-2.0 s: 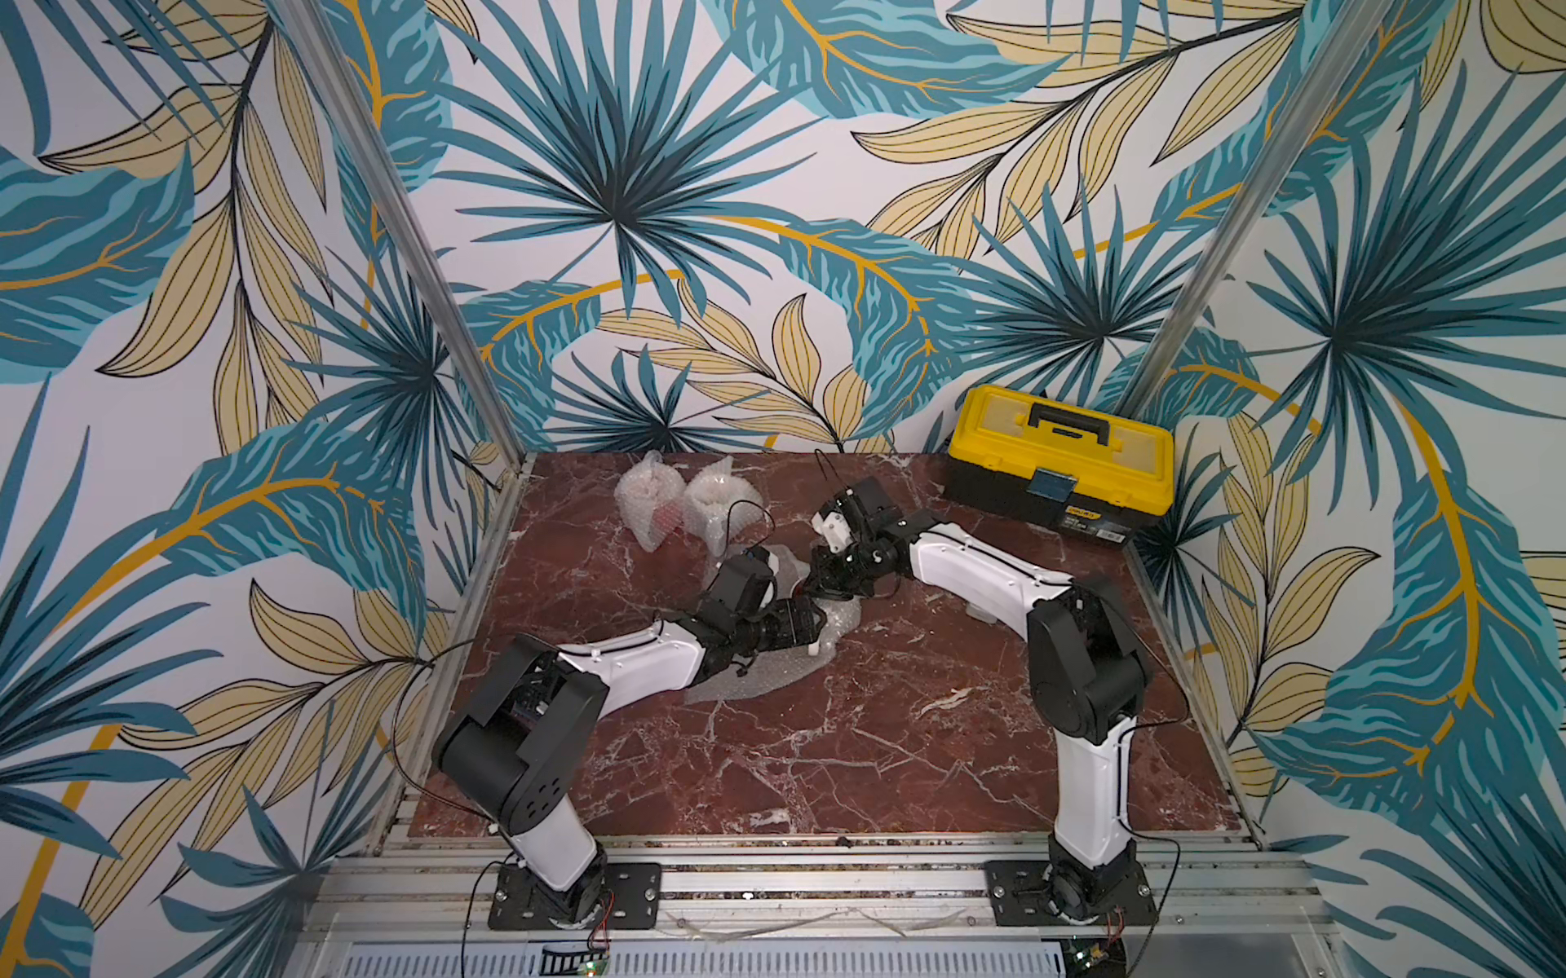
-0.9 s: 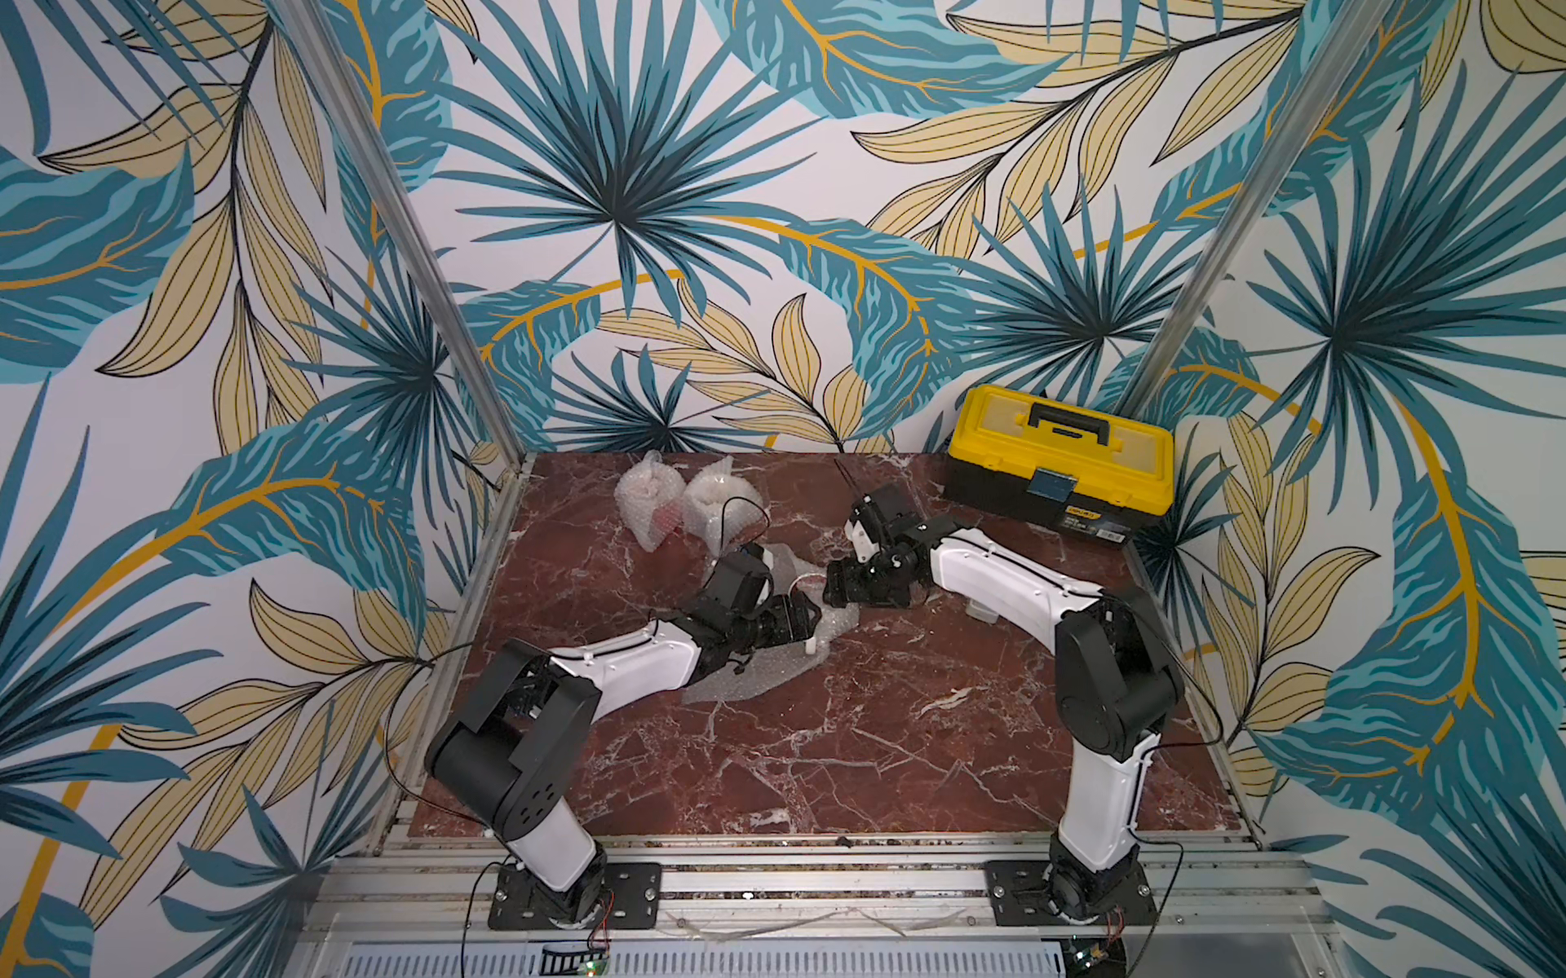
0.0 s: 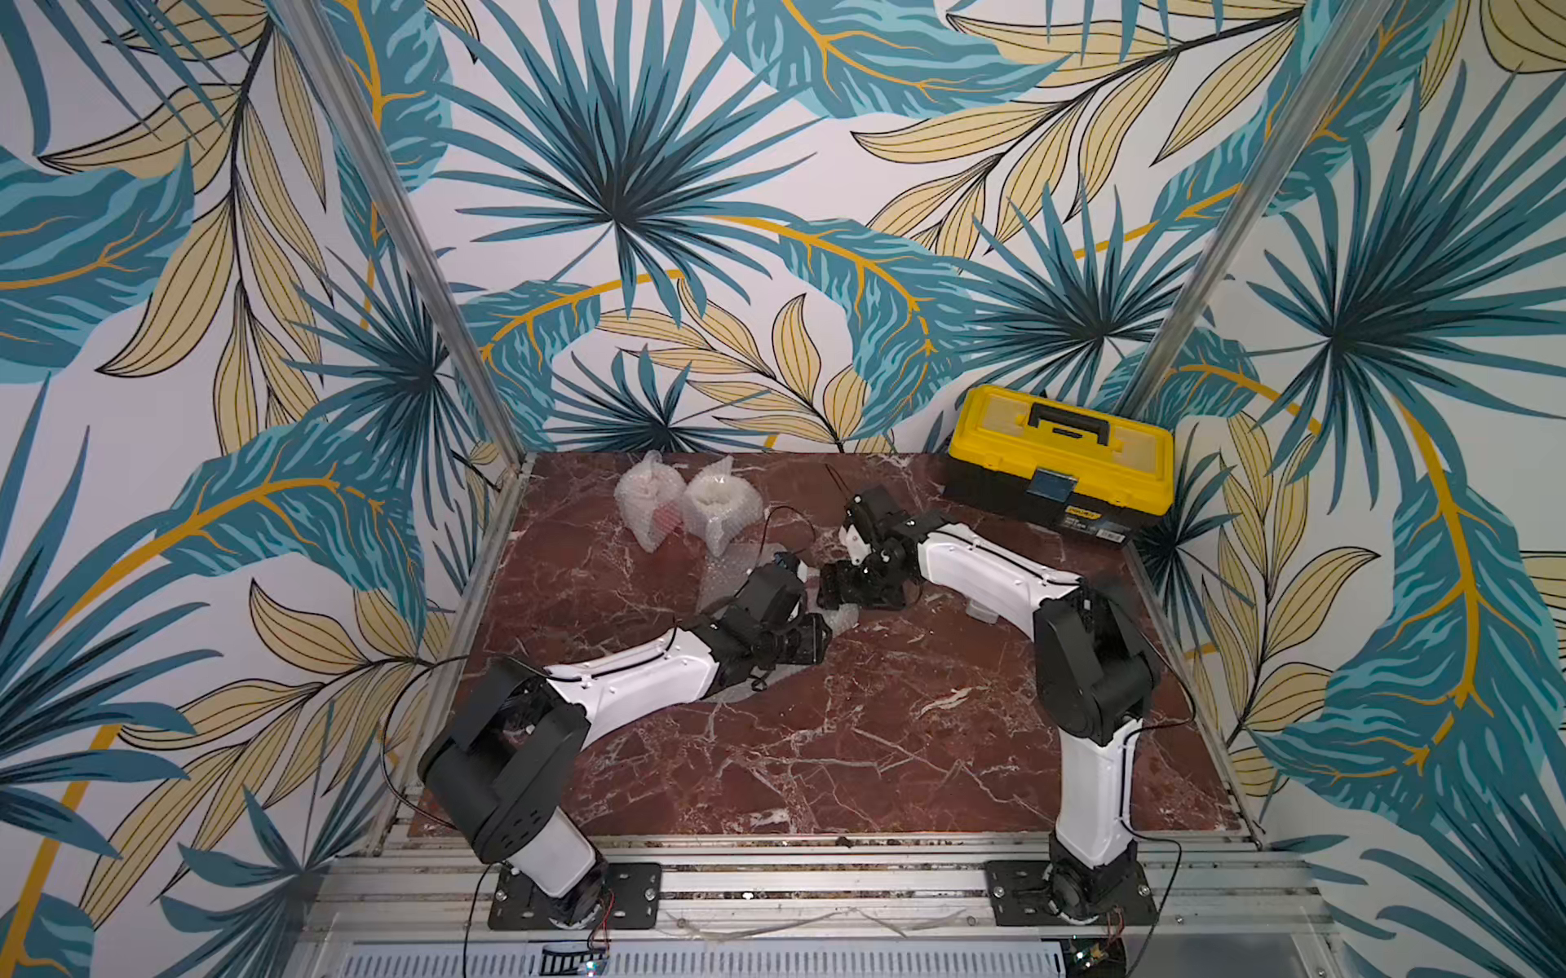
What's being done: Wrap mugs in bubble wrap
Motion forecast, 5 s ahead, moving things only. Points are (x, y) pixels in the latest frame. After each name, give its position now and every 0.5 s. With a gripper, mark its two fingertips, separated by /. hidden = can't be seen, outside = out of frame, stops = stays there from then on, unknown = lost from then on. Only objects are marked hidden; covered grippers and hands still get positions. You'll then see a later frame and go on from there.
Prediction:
robot's left gripper: (805, 633)/(830, 634) (802, 629)/(812, 629) (780, 644)/(789, 643) (761, 644)/(795, 638) (684, 683)/(720, 668) (667, 707)/(692, 697) (675, 693)/(700, 682) (674, 695)/(697, 685) (680, 693)/(688, 690) (716, 659)/(717, 659) (789, 591)/(789, 591)

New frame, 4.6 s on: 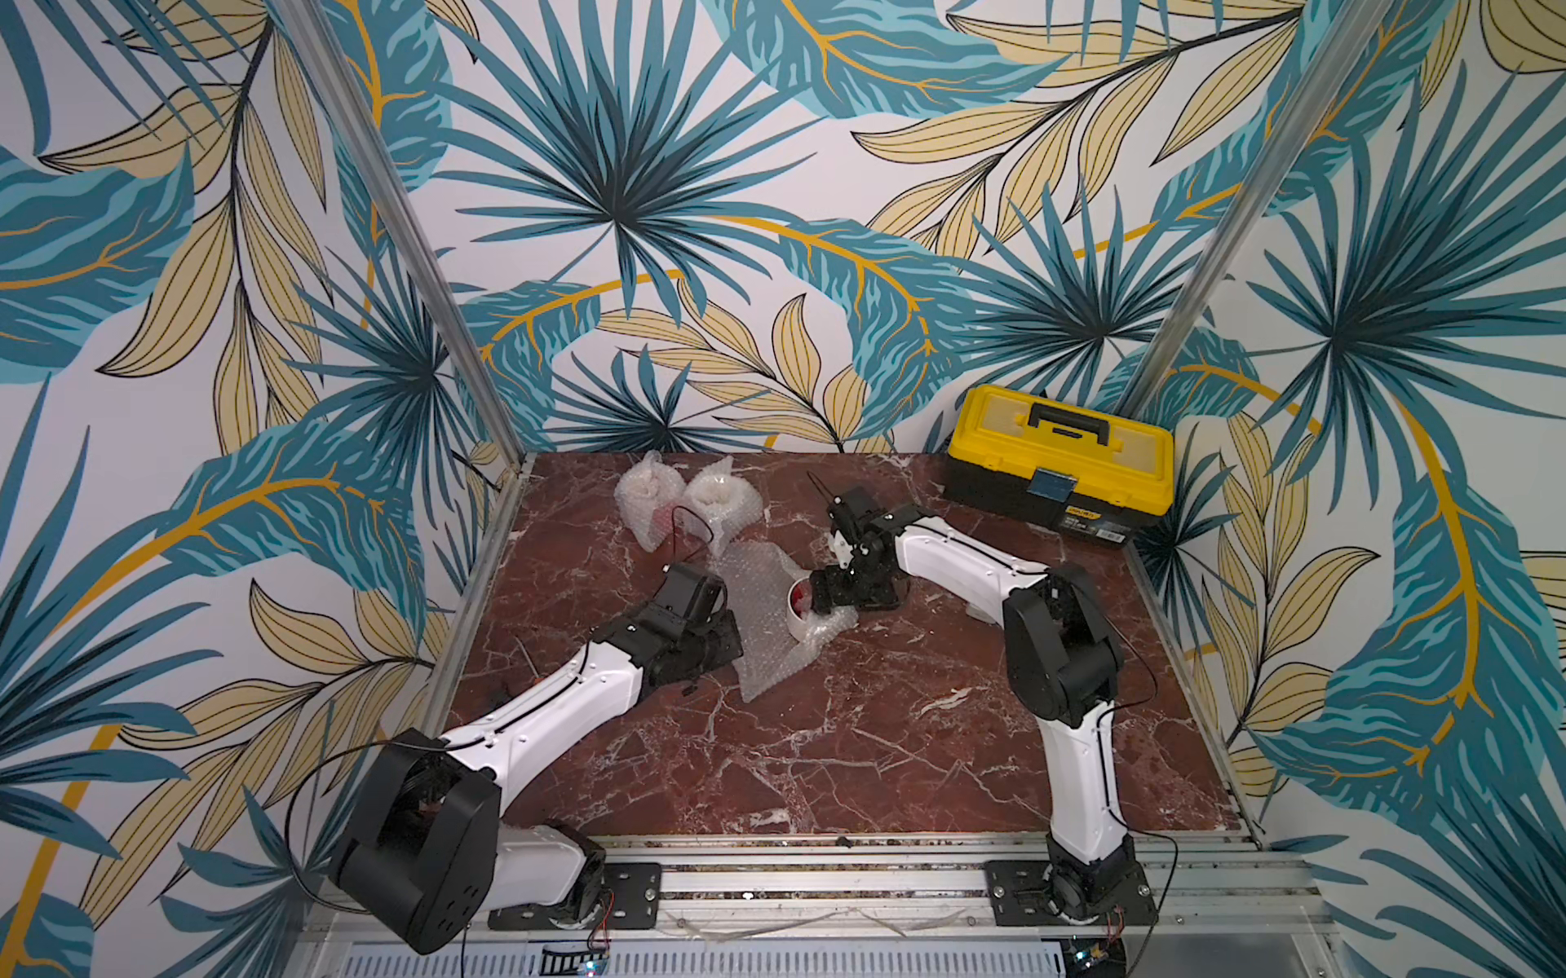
bubble wrap sheet: (771, 616) (790, 621) (766, 630) (758, 630) (761, 623) (774, 619) (787, 615) (799, 612) stops
robot's left gripper: (730, 643)/(731, 643) (799, 581)/(799, 581) (798, 573)/(800, 573) (673, 682)/(718, 664) (666, 700)/(706, 683) (687, 691)/(693, 688) (767, 602)/(768, 602) (812, 571)/(813, 571) (821, 569)/(821, 568) (823, 565)/(824, 565) (810, 566)/(811, 565)

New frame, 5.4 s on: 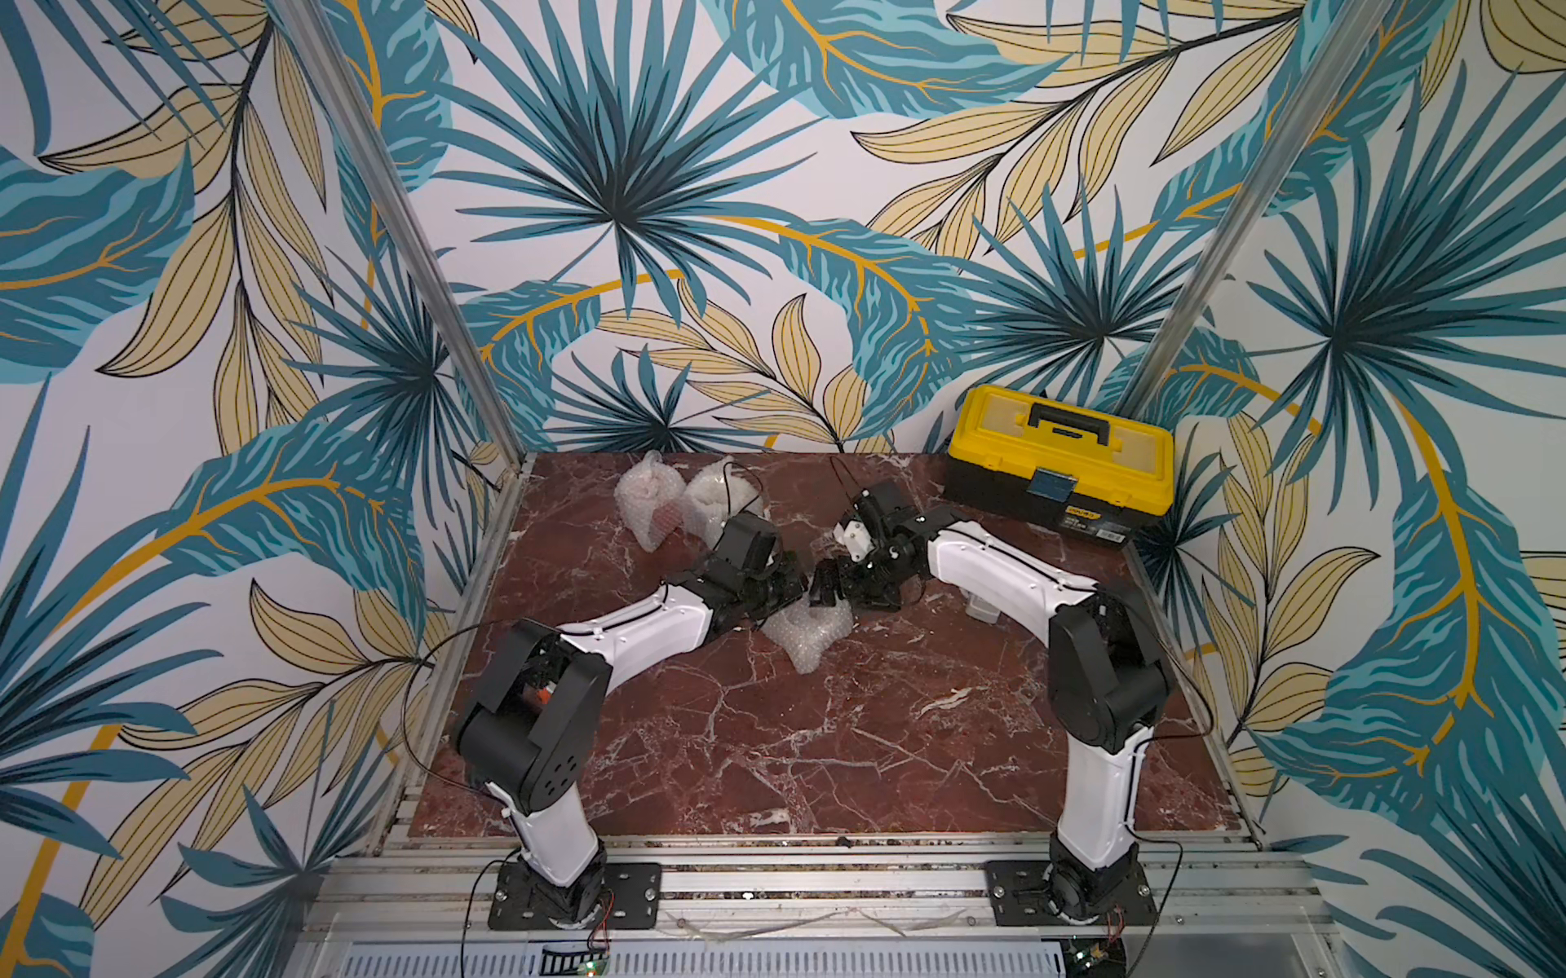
robot's left gripper: (806, 579)/(807, 579) (810, 594)/(811, 594) (810, 598)/(810, 597) (810, 597)/(810, 597) (809, 597)/(809, 596) (805, 591)/(805, 591) (777, 557)/(795, 545) (711, 566)/(738, 547) (714, 583)/(738, 564) (724, 578)/(736, 567) (734, 561)/(734, 560)

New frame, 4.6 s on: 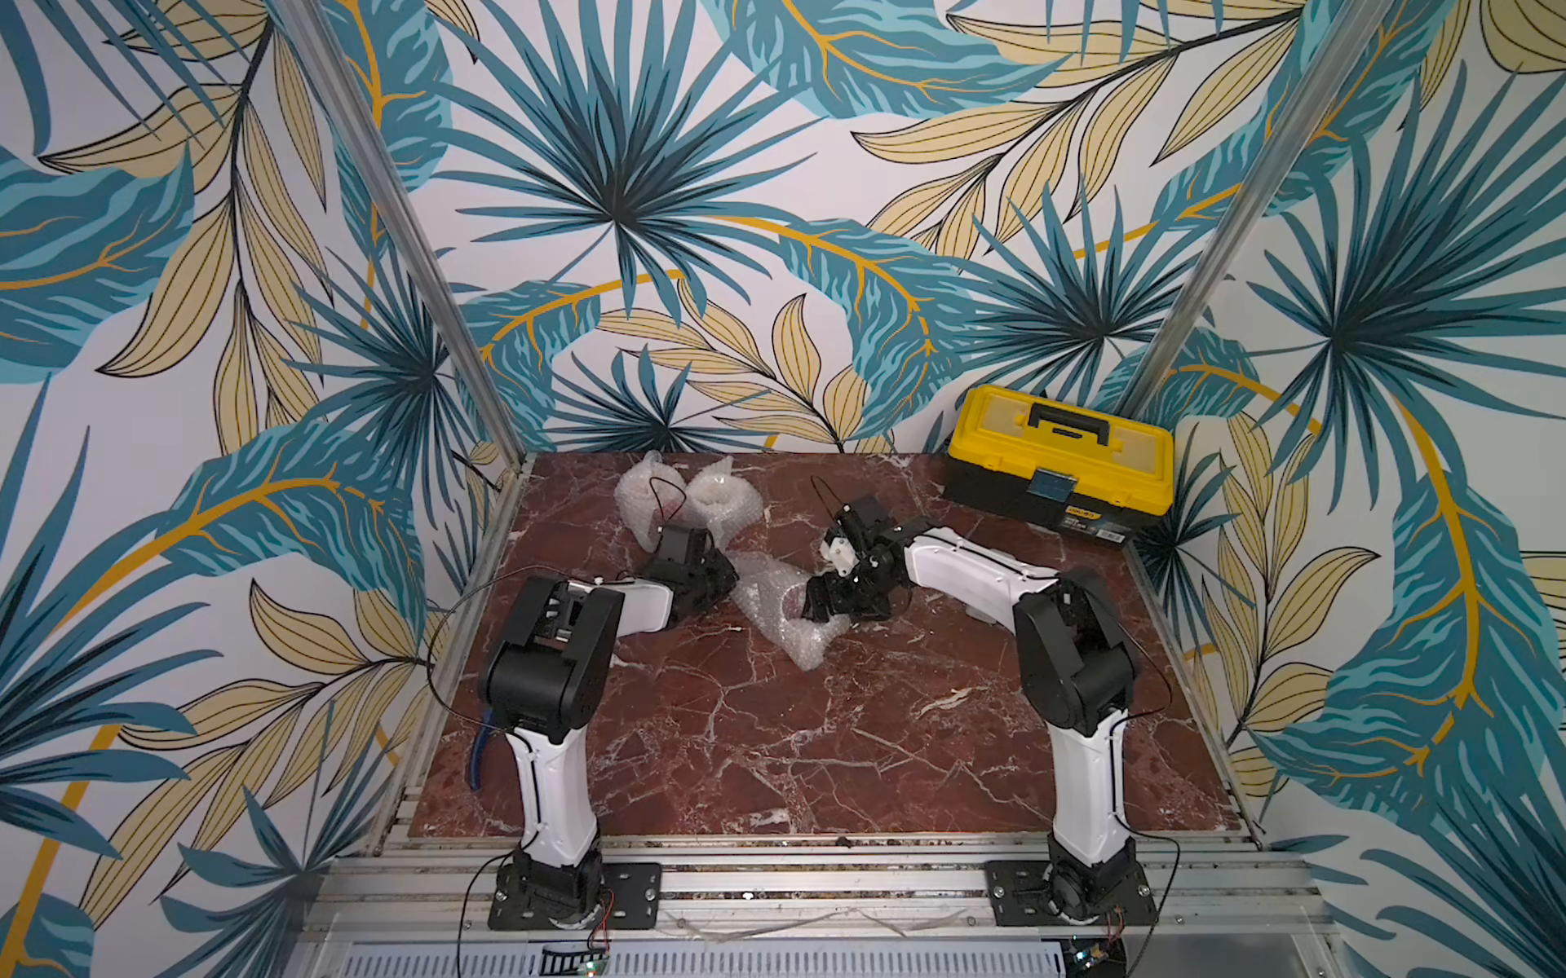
bubble wrap sheet: (788, 606) (790, 604) (801, 613) (805, 618) (808, 623) stops
robot's left gripper: (727, 577)/(733, 572) (739, 559)/(740, 559) (788, 574)/(789, 574) (792, 591)/(801, 588) (801, 603)/(807, 601) (802, 612)/(814, 609) (805, 611)/(817, 608) (809, 613)/(821, 610) (810, 619)/(818, 617) (772, 609)/(798, 598) (760, 628)/(792, 612)
robot's right gripper: (805, 621)/(848, 620) (807, 625)/(850, 623) (806, 629)/(849, 628) (805, 631)/(847, 631) (805, 630)/(847, 632) (819, 584)/(864, 586) (795, 560)/(838, 565) (811, 601)/(855, 605) (811, 611)/(854, 615) (812, 622)/(855, 625) (810, 624)/(854, 626)

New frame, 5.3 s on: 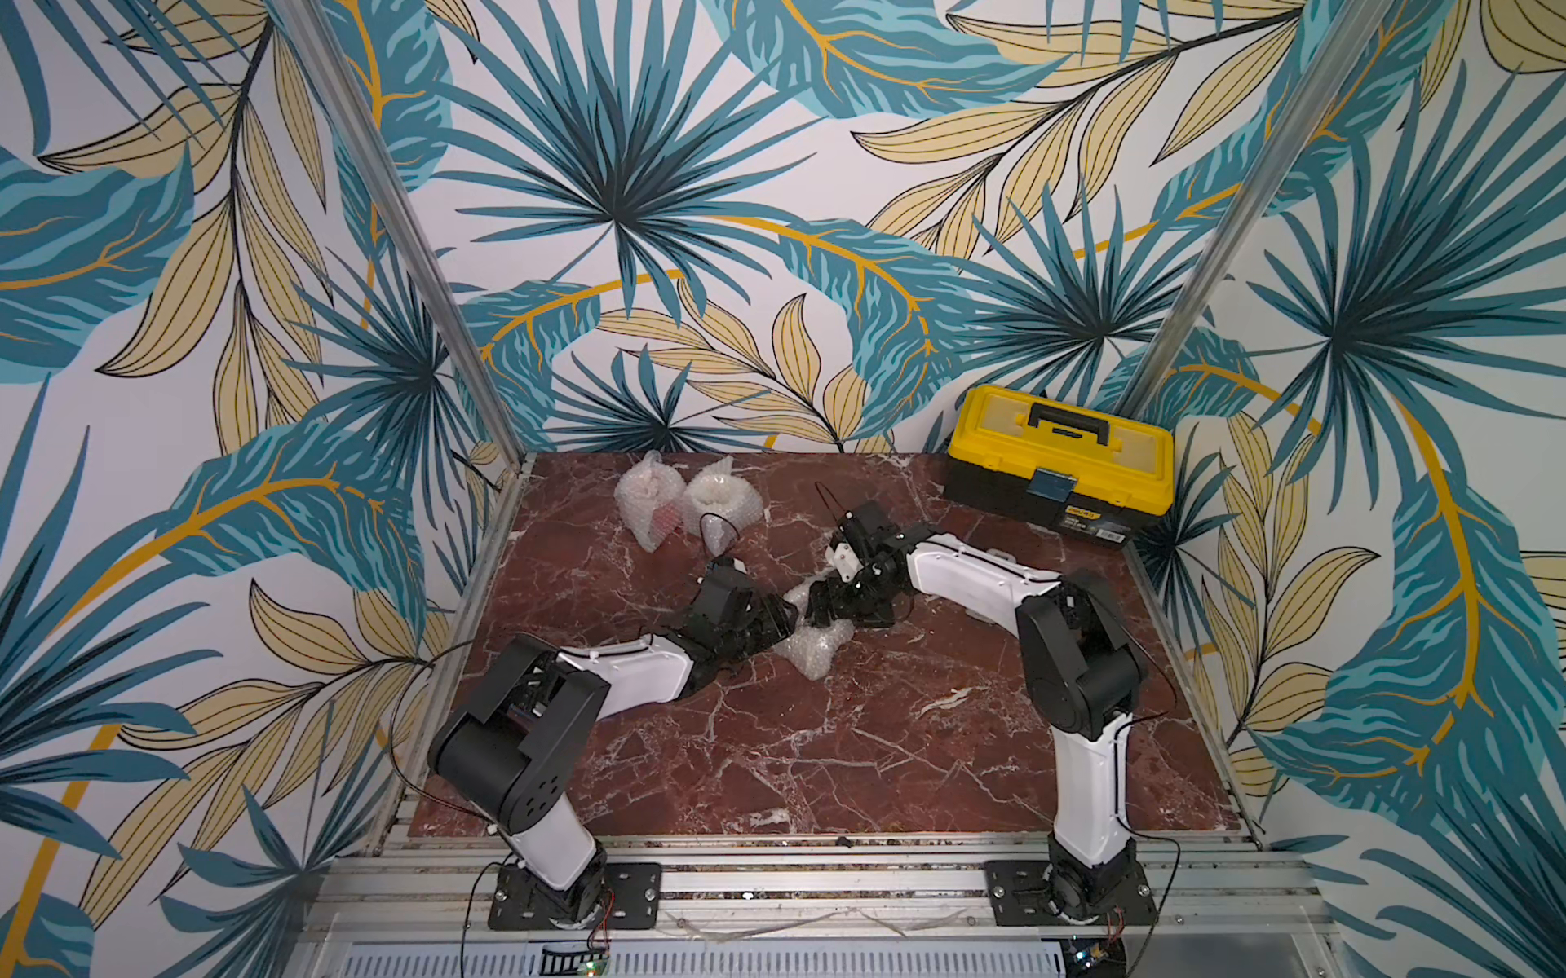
robot's right gripper: (808, 627)/(851, 628) (804, 630)/(847, 630) (813, 622)/(857, 623) (957, 579)/(991, 600) (992, 578)/(1005, 595) (986, 572)/(996, 588) (983, 579)/(994, 594) (987, 588)/(988, 591) (990, 585)/(991, 586) (991, 596)/(991, 597) (976, 637)/(976, 638)

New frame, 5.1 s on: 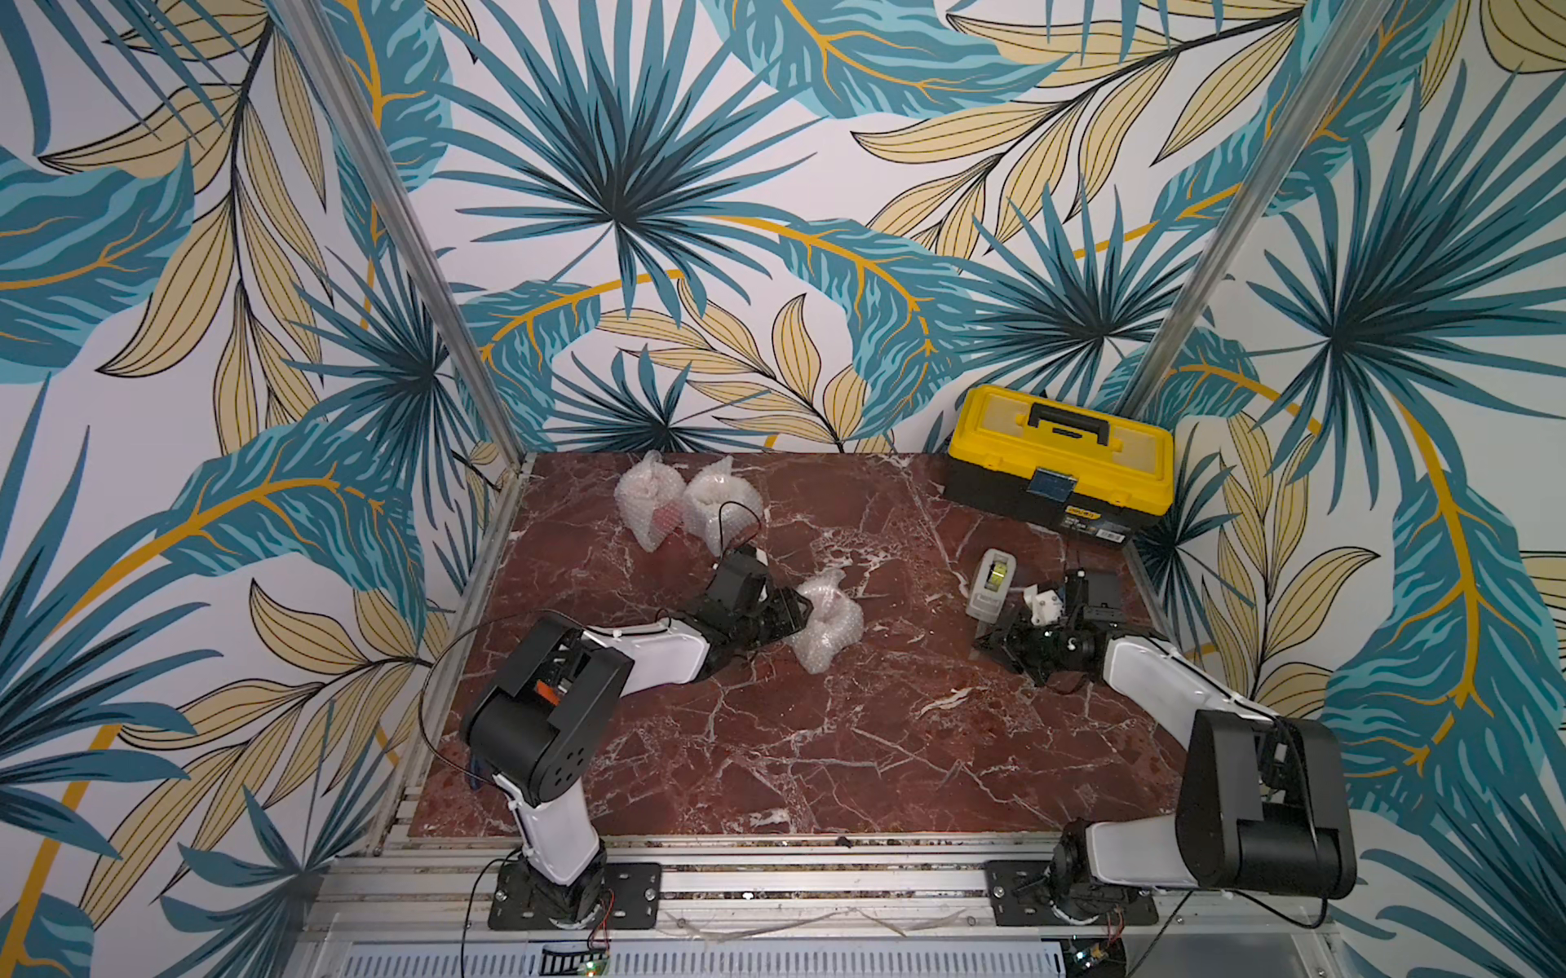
robot's right gripper: (974, 644)/(975, 645) (969, 659)/(970, 660) (981, 681)/(982, 682) (992, 685)/(994, 686) (1008, 702)/(1009, 703) (1000, 660)/(1001, 661) (877, 567)/(878, 568) (817, 571)/(817, 572) (832, 629)/(833, 630) stops

